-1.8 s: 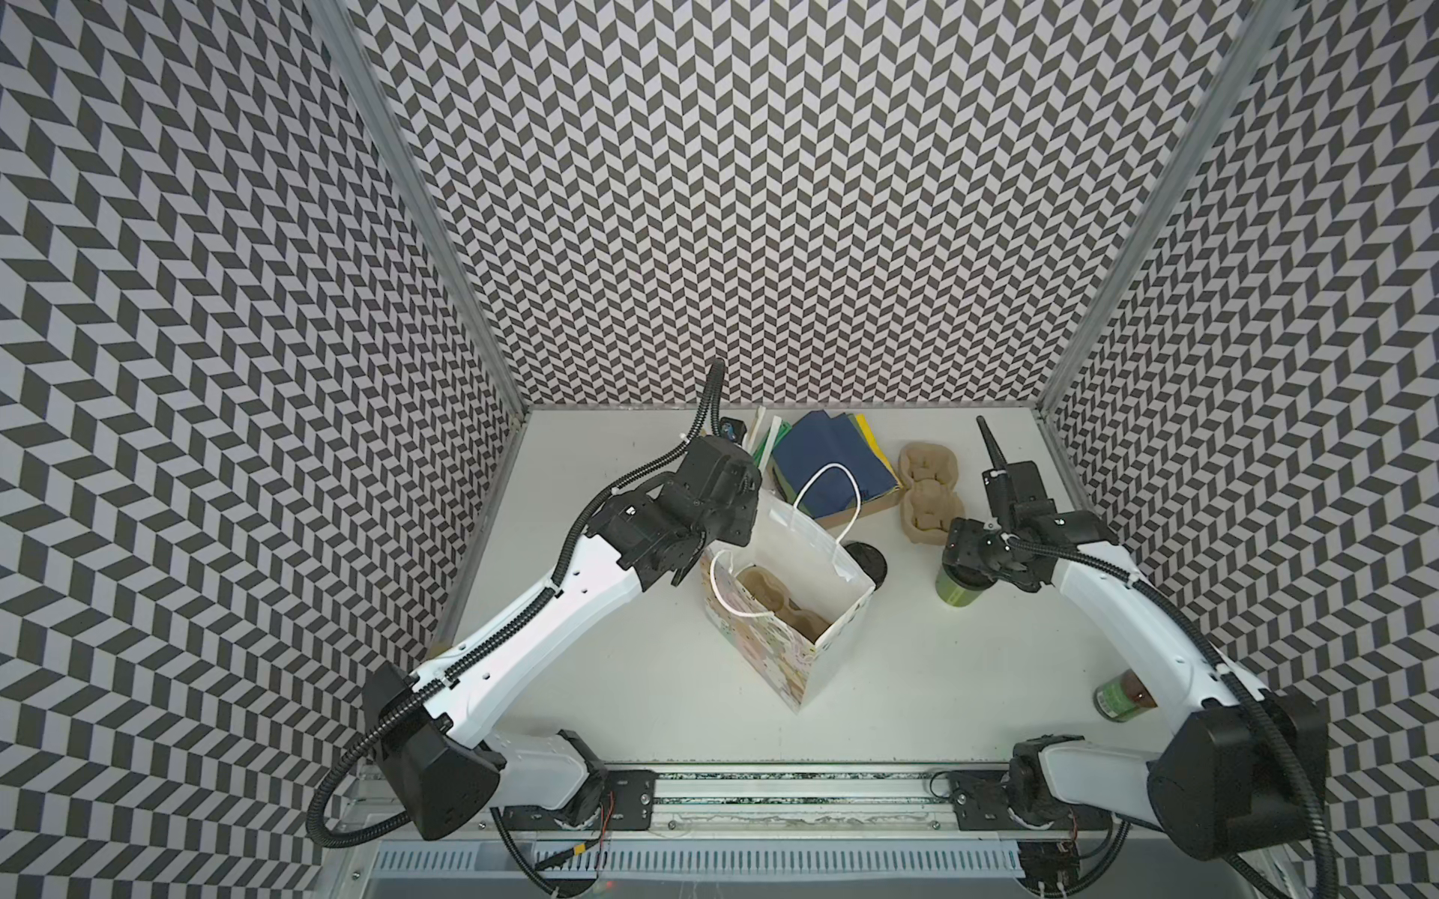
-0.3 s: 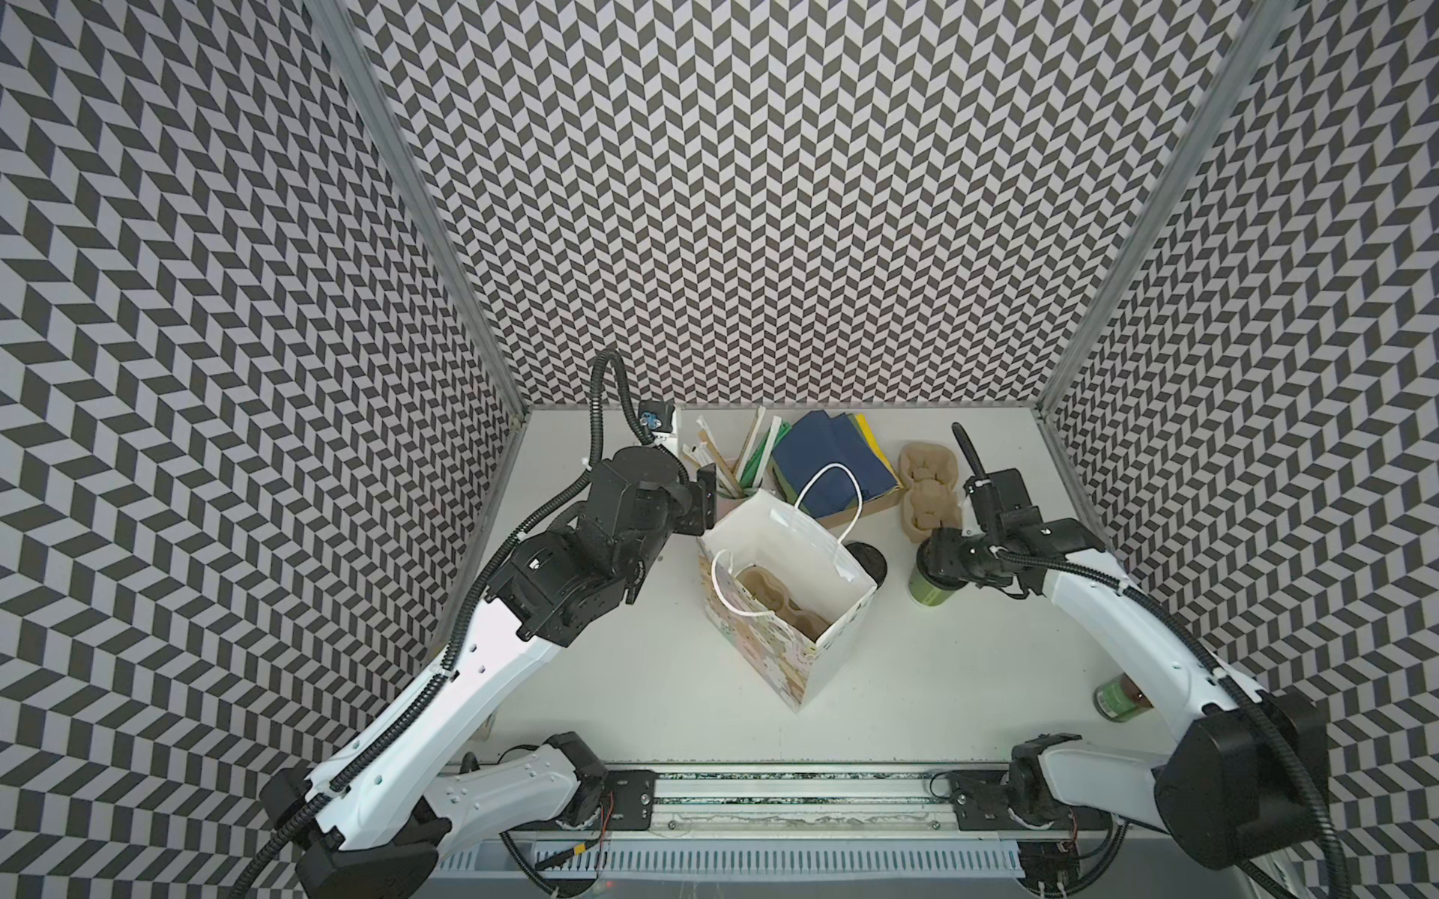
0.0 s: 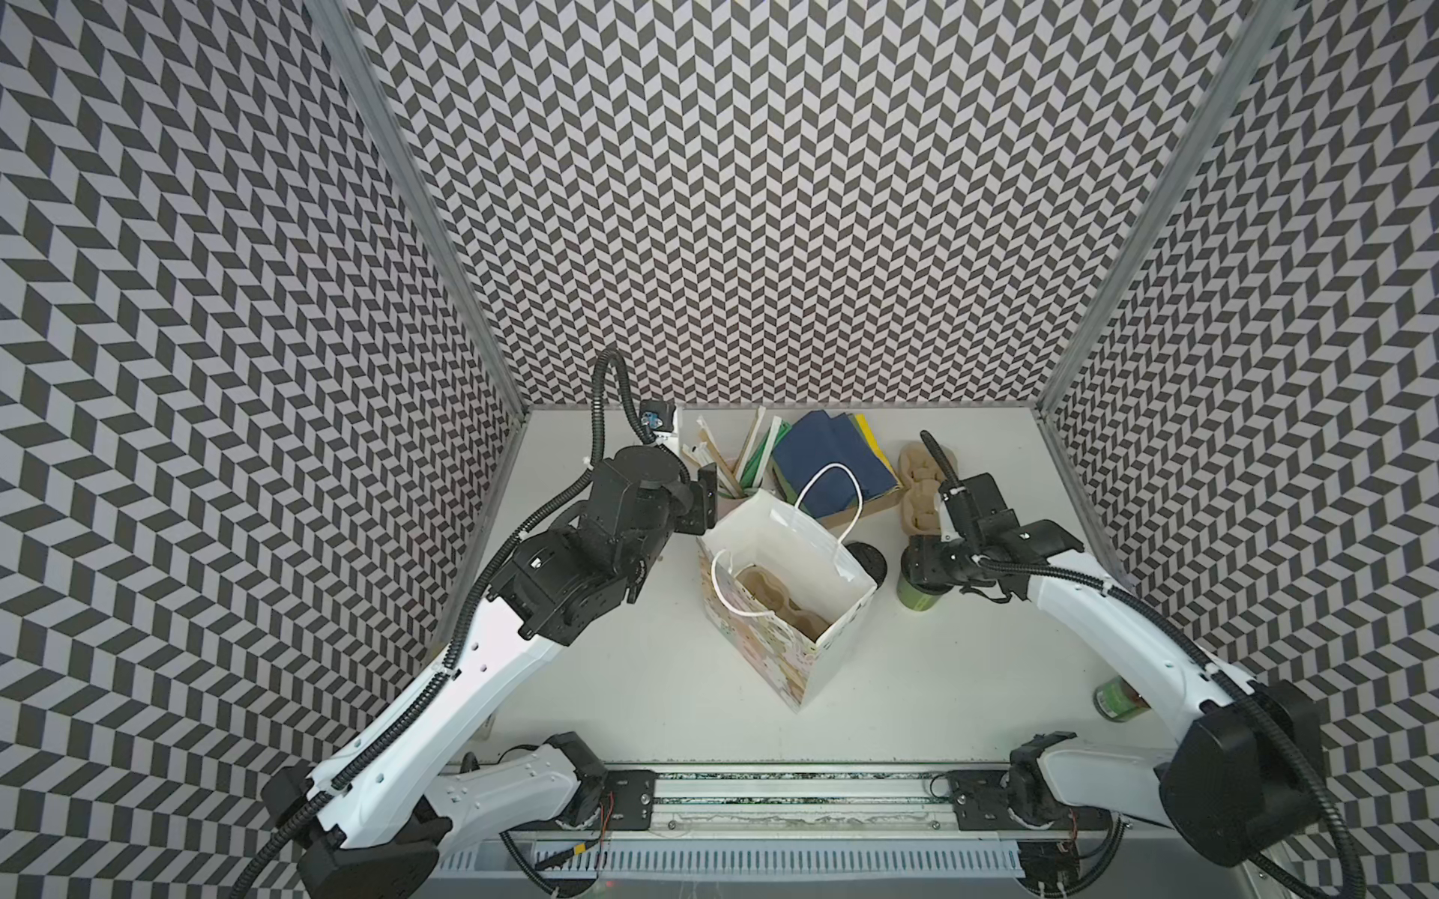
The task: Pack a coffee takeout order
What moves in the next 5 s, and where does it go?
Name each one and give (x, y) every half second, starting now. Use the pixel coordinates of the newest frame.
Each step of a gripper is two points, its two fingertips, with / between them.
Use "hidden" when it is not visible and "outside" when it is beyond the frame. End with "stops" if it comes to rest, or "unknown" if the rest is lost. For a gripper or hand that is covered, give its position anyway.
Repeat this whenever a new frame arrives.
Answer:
right gripper: (908, 560)/(913, 587) (904, 537)/(904, 571) (913, 537)/(913, 573) (913, 537)/(913, 573) (911, 537)/(911, 573) (917, 524)/(917, 562) (921, 535)/(921, 573) (920, 536)/(920, 574) (920, 539)/(920, 575) (924, 548)/(924, 580) (926, 553)/(928, 582)

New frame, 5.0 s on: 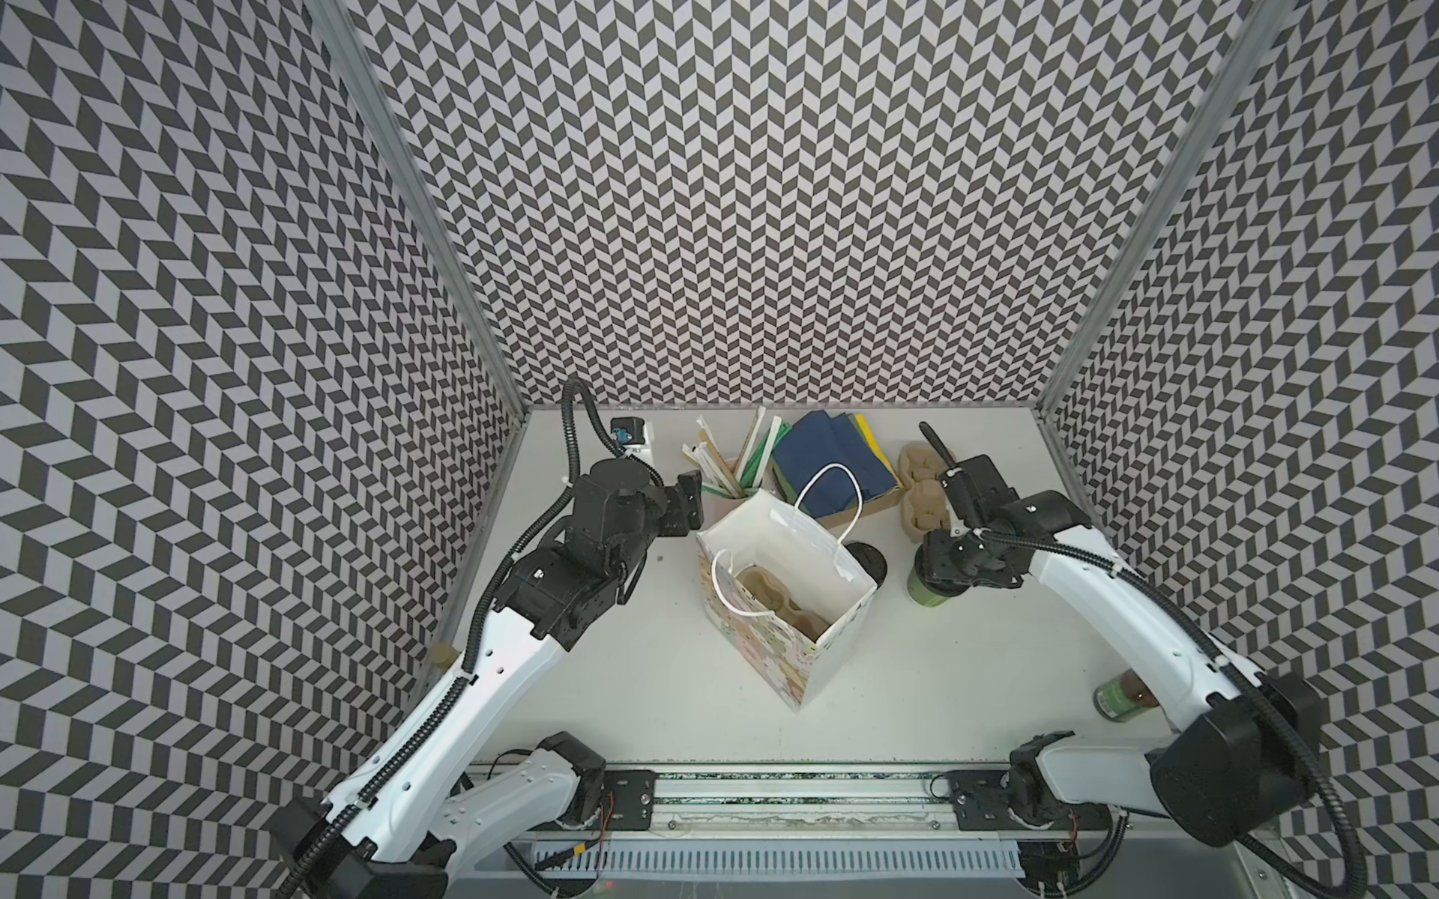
green coffee cup with black lid: (933, 578) (933, 548) (929, 522) (934, 509) (932, 506) (929, 506) (929, 506) (921, 512) (899, 536) (865, 554) (822, 563)
right gripper: (926, 553)/(929, 582) (928, 523)/(931, 558) (934, 498)/(935, 543) (947, 485)/(945, 536) (947, 482)/(945, 535) (947, 481)/(944, 535) (947, 481)/(944, 535) (943, 487)/(940, 541) (924, 510)/(925, 562) (887, 526)/(888, 577) (831, 534)/(827, 581)

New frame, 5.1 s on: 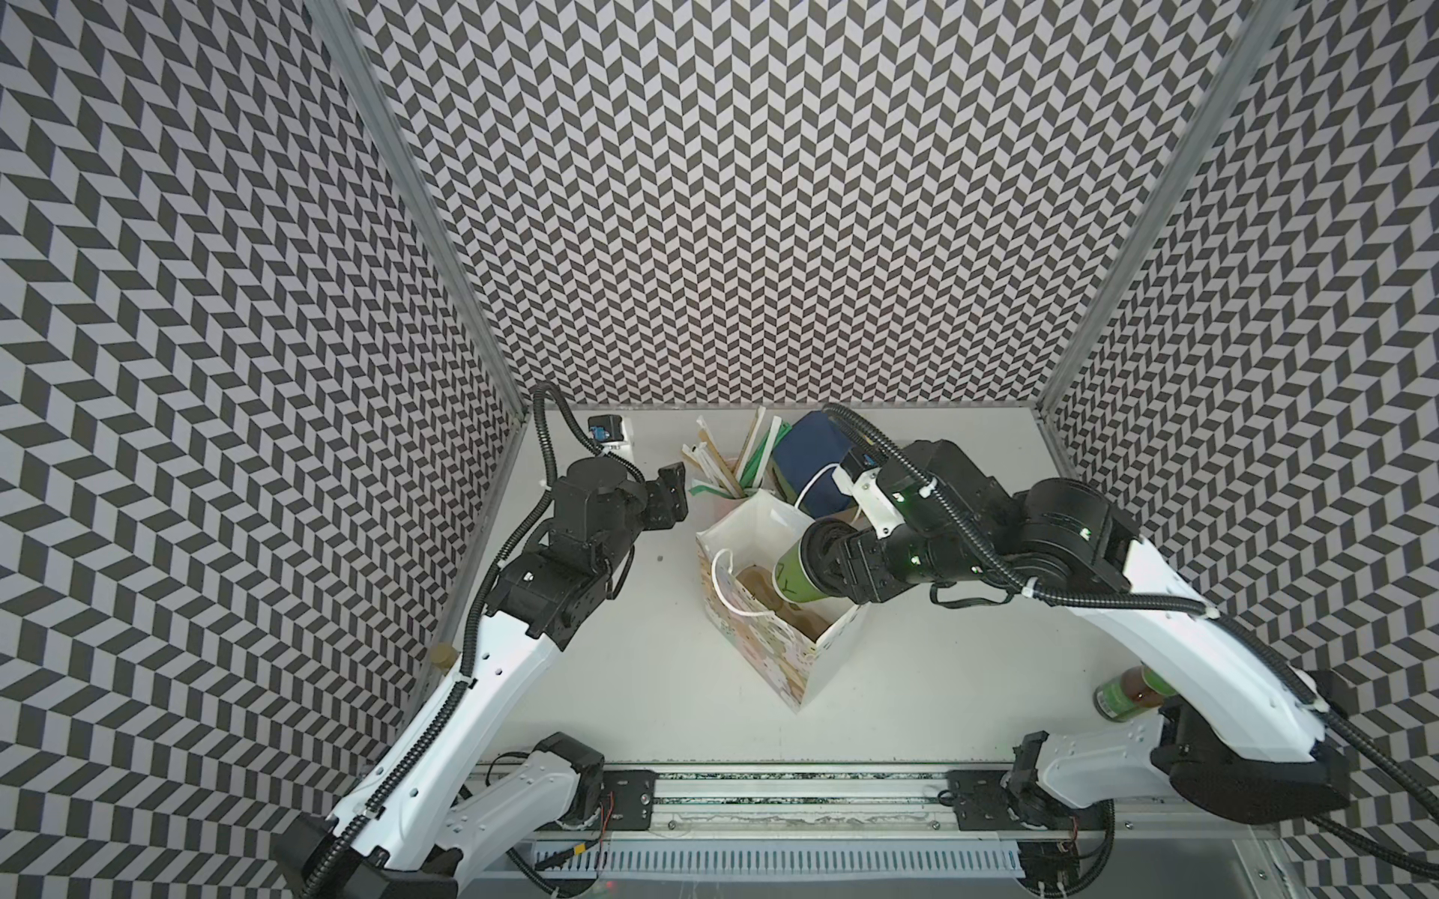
green coffee cup with black lid: (816, 564) (811, 577) (807, 588) (805, 597) (803, 605) (803, 606) (800, 610) (797, 612) (796, 614) (788, 614) (778, 614)
white patterned paper bag: (787, 598) (787, 598) (787, 598) (789, 599) (791, 600) (791, 600) (786, 601) (782, 602) (780, 602) (771, 593) (760, 587)
right gripper: (823, 535)/(818, 582) (815, 549)/(818, 595) (808, 561)/(818, 606) (801, 574)/(815, 614) (796, 584)/(812, 620) (796, 586)/(812, 622) (791, 591)/(808, 625) (786, 594)/(804, 628) (785, 596)/(803, 629) (776, 596)/(794, 629) (767, 596)/(785, 629)

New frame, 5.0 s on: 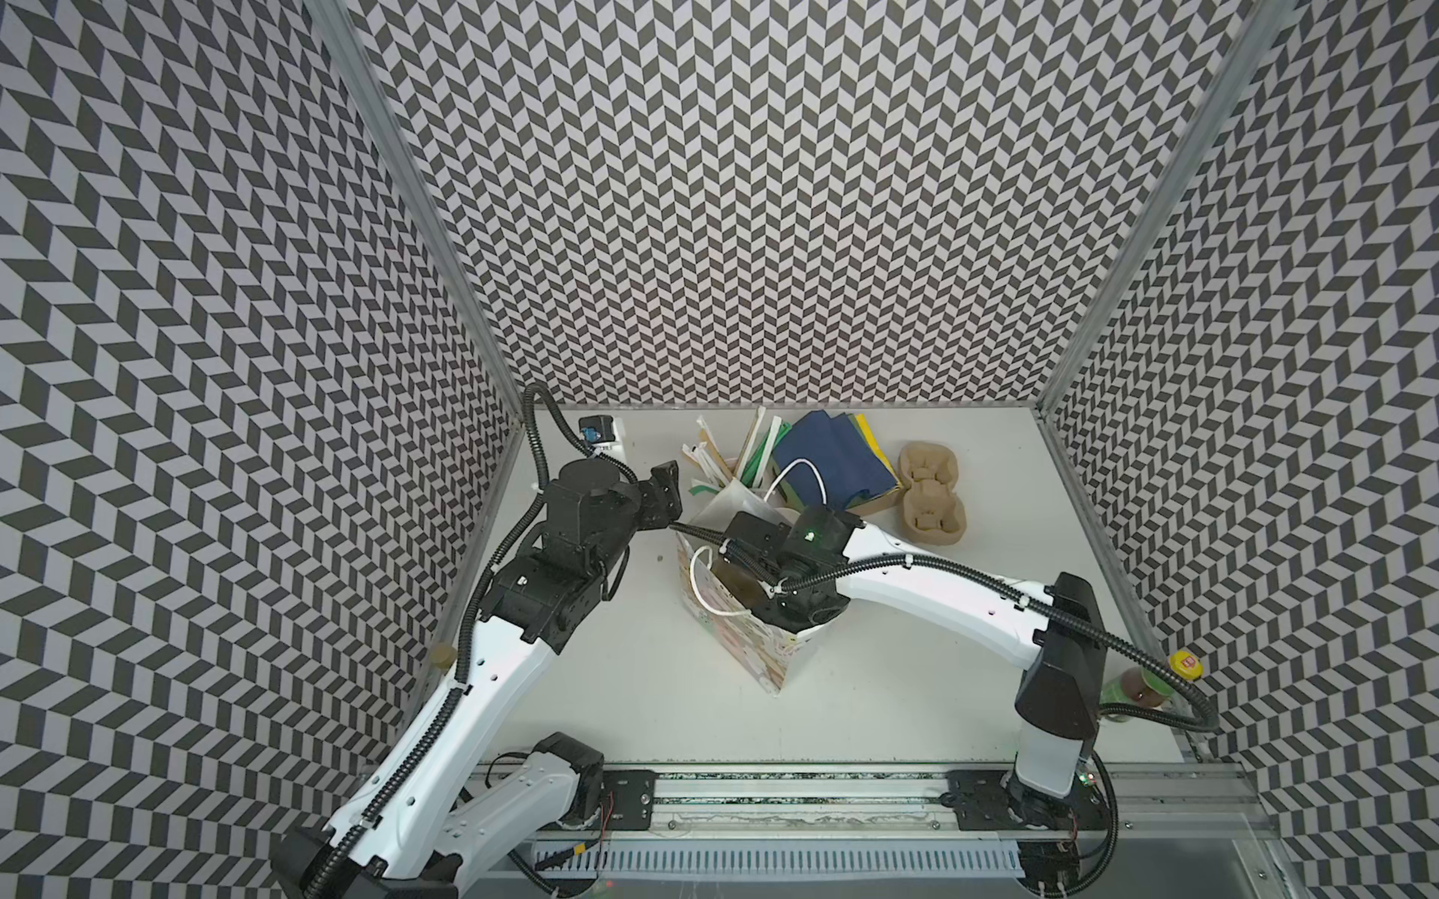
green coffee cup with black lid: (778, 614) (773, 614) (769, 620) (776, 634) (778, 647) (773, 658) stops
white patterned paper bag: (760, 587) (758, 587) (767, 600) (765, 616) (762, 625) (753, 629) stops
brown pulp cup carrier: (755, 600) (751, 600) (753, 611) hidden hidden (744, 642) stops
left gripper: (677, 467)/(681, 506) (675, 465)/(679, 503) (672, 463)/(677, 501) (675, 466)/(680, 504) (675, 467)/(679, 506) (668, 467)/(673, 506) (661, 465)/(668, 509) (661, 467)/(670, 515) (670, 454)/(678, 503) (690, 413)/(697, 457) (700, 382)/(705, 419)
right gripper: (767, 596)/(785, 629) (762, 596)/(780, 629) (749, 600)/(778, 634) (747, 596)/(779, 631) (738, 599)/(773, 636) (716, 608)/(752, 646) (707, 595)/(740, 636) (776, 521)/(796, 570) (849, 447)/(850, 491) (859, 436)/(856, 470) (853, 443)/(844, 471)

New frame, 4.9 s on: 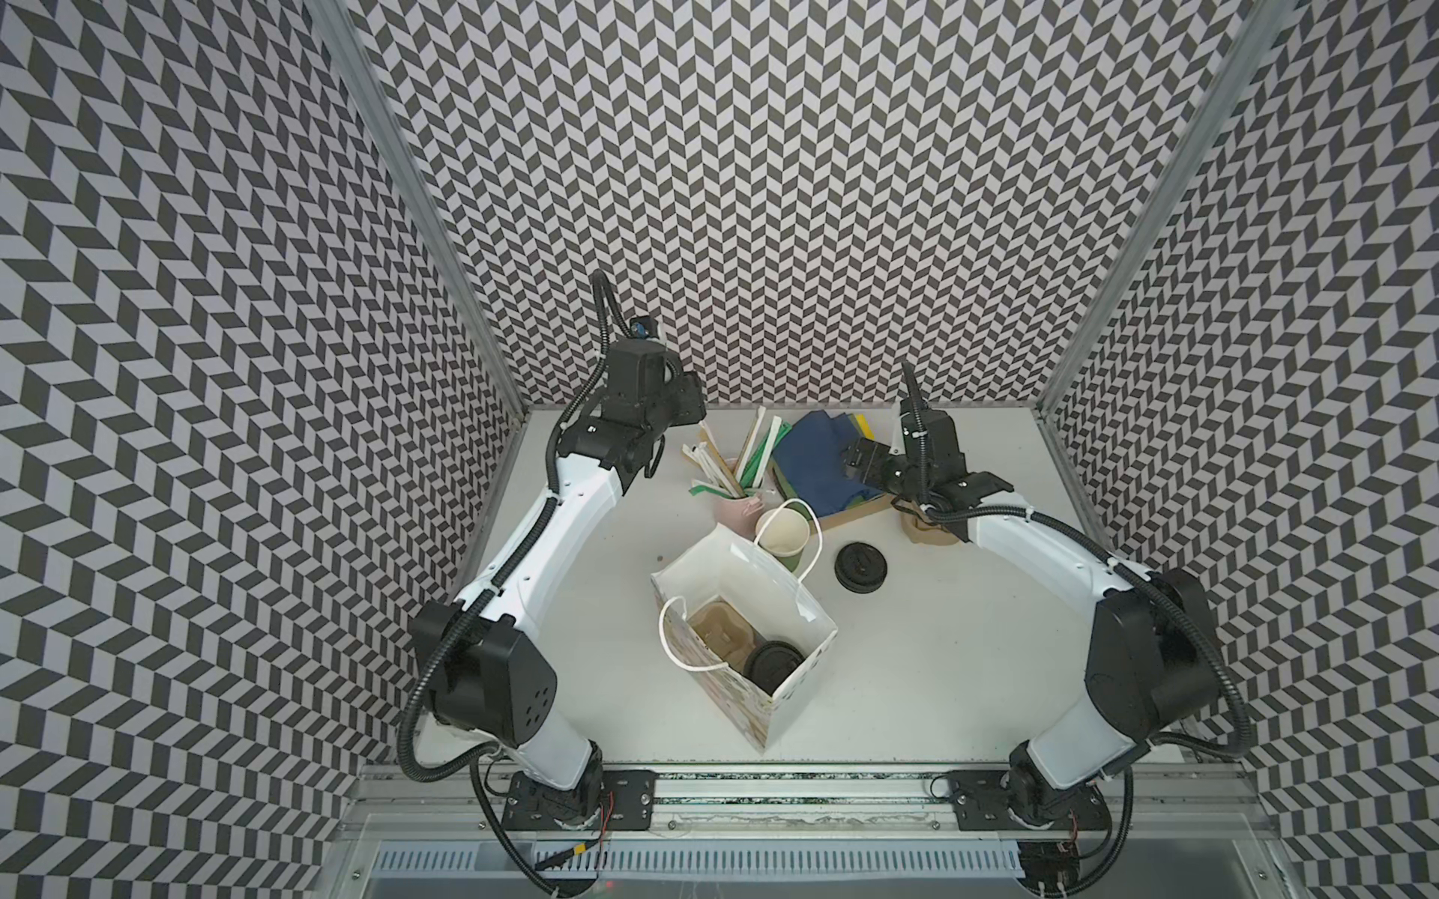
tan wrapped straw: (719, 463) (719, 463) (720, 464) (724, 467) (724, 467) (720, 457) (699, 439) (672, 425) (715, 483) (699, 472) (714, 538)
left gripper: (697, 378)/(704, 416) (711, 400)/(711, 434) (712, 415)/(712, 446) (719, 426)/(716, 449) (714, 435)/(712, 446) (709, 424)/(706, 431) (680, 407)/(680, 415) (645, 400)/(648, 409) (697, 454)/(695, 463) (668, 434)/(663, 445) (692, 487)/(688, 498)

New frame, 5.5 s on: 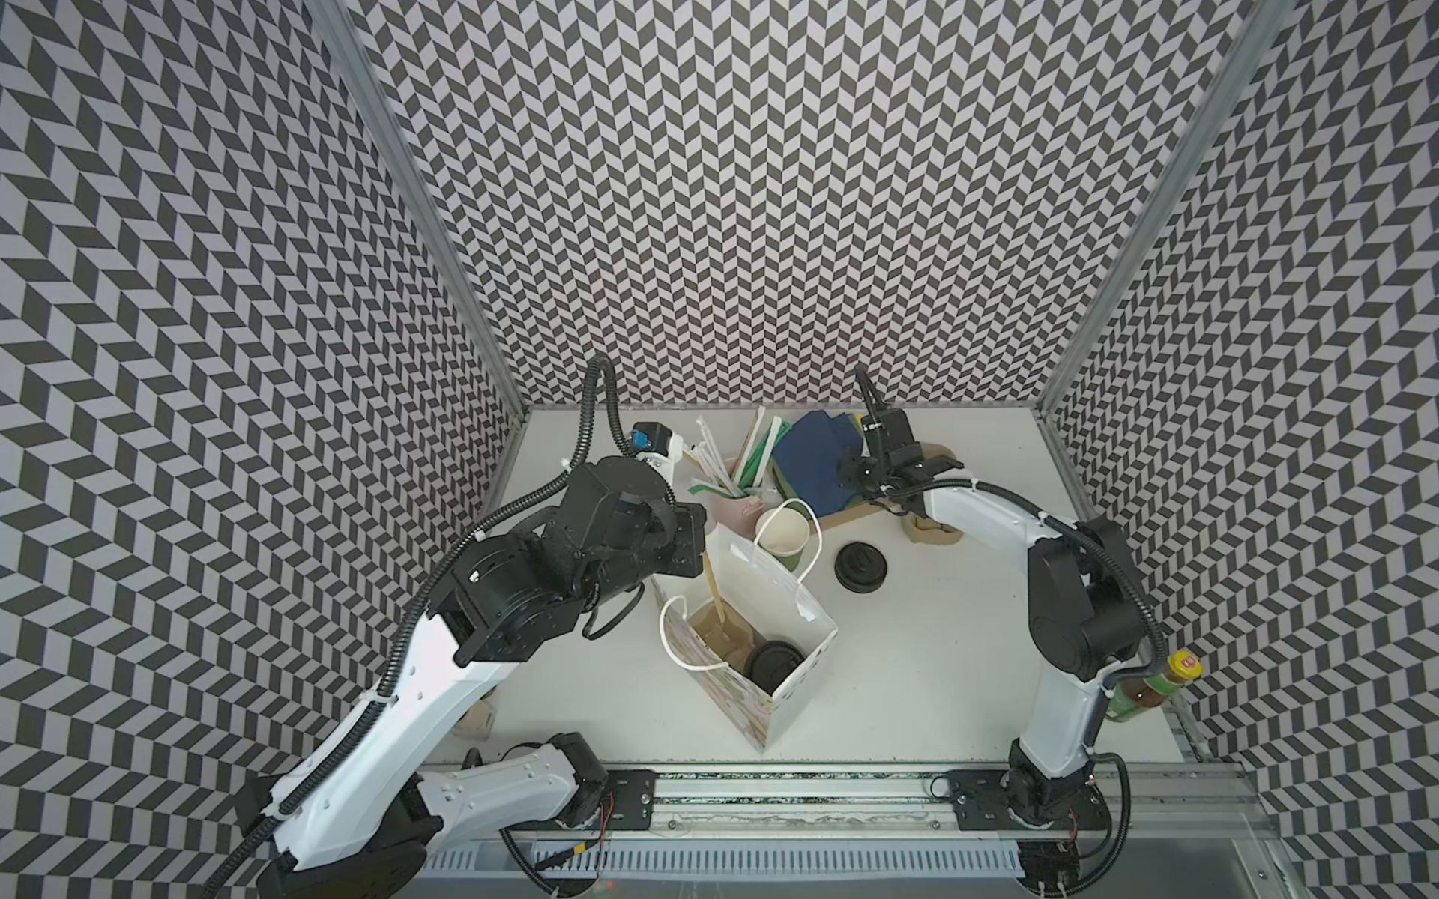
blue napkin: (832, 461) (832, 461) (832, 461) (864, 444) (888, 444) (882, 486) (919, 540) (857, 558) (799, 590) (772, 611) (751, 627)
left gripper: (706, 548)/(704, 557) (722, 528)/(713, 571) (717, 506)/(704, 562) (689, 471)/(685, 535) (659, 441)/(665, 505) (652, 434)/(660, 499) (646, 434)/(655, 499) stops
right gripper: (852, 467)/(852, 476) (854, 470)/(854, 479) (857, 470)/(857, 479) (878, 442)/(878, 451) (891, 408)/(891, 417) (902, 409)/(902, 416) (945, 435)/(945, 442) (877, 493)/(877, 499) (816, 528)/(816, 535) (781, 533)/(781, 540) (753, 537)/(753, 544)

